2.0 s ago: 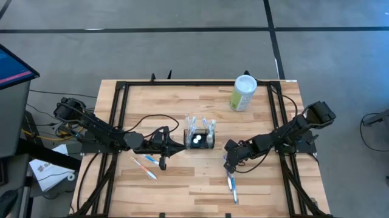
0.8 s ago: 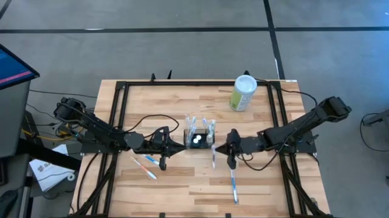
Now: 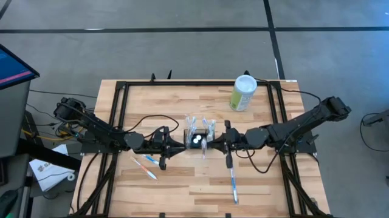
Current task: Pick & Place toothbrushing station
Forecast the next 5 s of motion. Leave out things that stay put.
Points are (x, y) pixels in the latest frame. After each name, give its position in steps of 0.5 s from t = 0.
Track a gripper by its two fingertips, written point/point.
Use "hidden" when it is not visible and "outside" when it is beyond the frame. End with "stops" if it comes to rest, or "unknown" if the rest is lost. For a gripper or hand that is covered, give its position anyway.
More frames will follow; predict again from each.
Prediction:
purple and white toothbrush: (204, 148) (202, 147) (199, 147) (196, 148) (191, 149) (185, 154) (183, 160) stops
robot's left gripper: (186, 146)/(186, 149) (187, 141)/(187, 146) (196, 145)/(196, 150) (196, 144)/(196, 150) (196, 144)/(196, 150) (196, 144)/(196, 147) (193, 163)/(192, 165) (186, 163)/(186, 167) stops
robot's right gripper: (206, 144)/(206, 144) (205, 141)/(205, 141) (197, 144)/(197, 144) (196, 144)/(196, 144) (196, 145)/(196, 145) (196, 143)/(196, 143) (201, 154)/(201, 154) stops

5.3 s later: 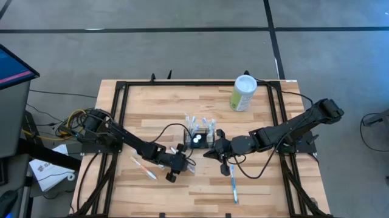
purple and white toothbrush: (183, 160) (183, 161) (184, 160) (186, 157) (188, 154) (185, 141) (185, 135) (188, 131) (191, 128) (195, 136) (192, 134)
robot's left gripper: (189, 163)/(187, 167) (187, 166)/(187, 167) (190, 171)/(190, 171) (195, 173)/(195, 173) (190, 153)/(190, 153) (183, 138)/(183, 138) (185, 135)/(185, 135) (190, 131)/(190, 131) (192, 127)/(192, 127) (200, 131)/(200, 131) (195, 131)/(195, 131)

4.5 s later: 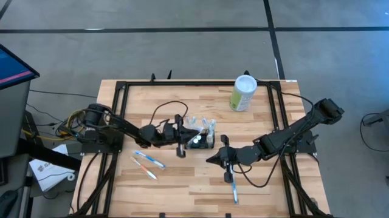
purple and white toothbrush: (195, 136) (192, 134) (194, 135) (193, 135) (196, 137) (194, 137) (193, 136) (192, 135) (191, 135) stops
robot's left gripper: (199, 131)/(199, 131) (195, 131)/(195, 131) (196, 134)/(196, 134) (196, 133)/(196, 133) (199, 135)/(199, 135) (194, 137)/(194, 137) (190, 137)/(190, 137) (188, 138)/(188, 138) (187, 138)/(187, 138) (184, 138)/(184, 138) (180, 137)/(180, 139)

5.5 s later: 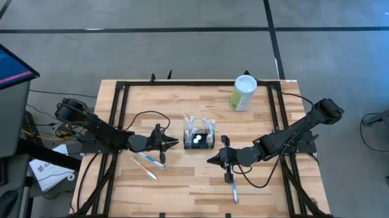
blue and white toothbrush: (150, 159) (150, 159) (150, 159) (150, 159) (150, 159) (150, 159) (148, 158) (150, 157) (156, 160) (164, 165) (172, 167)
robot's left gripper: (178, 140)/(179, 142) (161, 149)/(161, 150) (147, 155)/(147, 156) (142, 156)/(142, 160) (144, 153)/(144, 157) (142, 152)/(142, 157) (139, 154)/(139, 158) (139, 157)/(139, 157) (144, 162)/(144, 162) (153, 170)/(153, 170) (161, 174)/(161, 174)
robot's right gripper: (207, 161)/(207, 161) (207, 161)/(207, 161) (207, 161)/(207, 161) (207, 161)/(207, 161) (207, 158)/(207, 158) (207, 156)/(207, 156) (207, 156)/(207, 156) (207, 156)/(207, 156) (207, 156)/(207, 156) (204, 162)/(204, 162) (188, 173)/(188, 173)

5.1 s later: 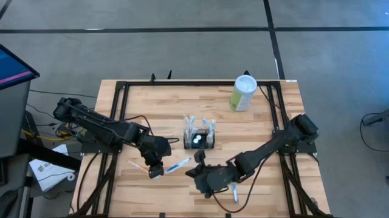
blue and white toothbrush: (173, 168) (176, 167) (180, 163) (181, 163) (181, 163) (182, 167) (186, 167) (189, 167) (191, 163) (194, 159) (201, 152)
robot's left gripper: (162, 174)/(162, 174) (168, 172)/(168, 172) (172, 170)/(172, 170) (172, 170)/(172, 170) (173, 170)/(173, 171) (173, 171)/(173, 171) (176, 169)/(176, 170) (177, 156)/(177, 158) stops
robot's right gripper: (186, 173)/(186, 173) (182, 171)/(182, 171) (185, 168)/(184, 164) (184, 163)/(183, 158) (184, 161)/(184, 157) (185, 162)/(185, 162) (188, 166)/(188, 166) (194, 164)/(194, 163) (197, 157)/(197, 157) (201, 159)/(201, 159) (204, 160)/(204, 159)

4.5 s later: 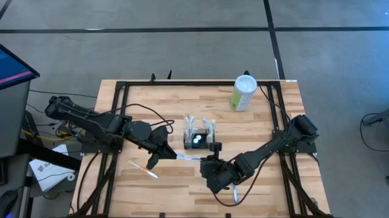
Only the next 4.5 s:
blue and white toothbrush: (194, 159) (201, 152) (209, 146) (215, 141) (213, 139) (209, 138) (207, 140) (206, 141) stops
robot's left gripper: (177, 156)/(177, 158) (177, 156)/(177, 158) (177, 156)/(177, 158) (178, 156)/(178, 158) (179, 156)/(178, 158) (180, 155)/(179, 157) (190, 151)/(190, 153) (201, 143)/(202, 146) stops
robot's right gripper: (201, 159)/(201, 159) (204, 160)/(204, 159) (212, 153)/(212, 153) (218, 144)/(219, 144) (212, 142)/(212, 142) (211, 139)/(211, 138) (209, 142)/(209, 142) (208, 146)/(208, 145) stops

